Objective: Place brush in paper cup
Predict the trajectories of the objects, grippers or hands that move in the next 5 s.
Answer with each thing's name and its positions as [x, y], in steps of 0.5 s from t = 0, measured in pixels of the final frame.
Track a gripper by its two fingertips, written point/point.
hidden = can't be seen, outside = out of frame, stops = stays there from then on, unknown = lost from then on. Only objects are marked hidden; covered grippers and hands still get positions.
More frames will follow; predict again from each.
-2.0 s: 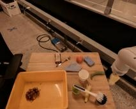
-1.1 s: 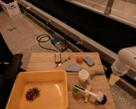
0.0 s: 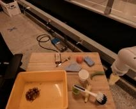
white dish brush: [91, 94] [91, 94] [91, 94] [91, 94] [91, 94] [91, 94] [91, 94] [91, 95] [92, 91] [91, 85] [79, 85]
robot's right gripper: [110, 83]/[111, 68] [110, 83]/[111, 68] [102, 86]/[103, 70] [98, 96]/[100, 79] [97, 97]/[99, 80] [92, 103]/[94, 86] [88, 105]/[88, 89] [87, 98]/[88, 93] [90, 91]/[90, 90] [89, 84]/[89, 83] [79, 85]/[78, 84]

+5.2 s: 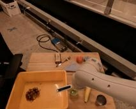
white dish brush: [74, 85] [71, 86] [71, 83] [72, 76] [74, 76] [73, 74] [72, 73] [73, 73] [74, 73] [75, 75] [78, 77]
robot's right gripper: [74, 86]/[73, 85] [70, 86]/[70, 85] [70, 84]/[69, 83] [70, 77]/[70, 77] [71, 77]/[71, 76] [70, 75]/[70, 74] [70, 74]/[69, 73] [70, 74]/[70, 73] [72, 75]/[72, 74] [74, 79]/[72, 73] [76, 83]/[71, 69]

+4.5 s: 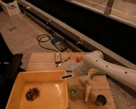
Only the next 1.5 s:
white dish brush: [75, 75] [78, 77] [80, 79] [82, 80]
robot's right gripper: [74, 79]/[72, 73] [76, 83]/[71, 69] [77, 83]/[71, 69] [81, 80]/[75, 64]

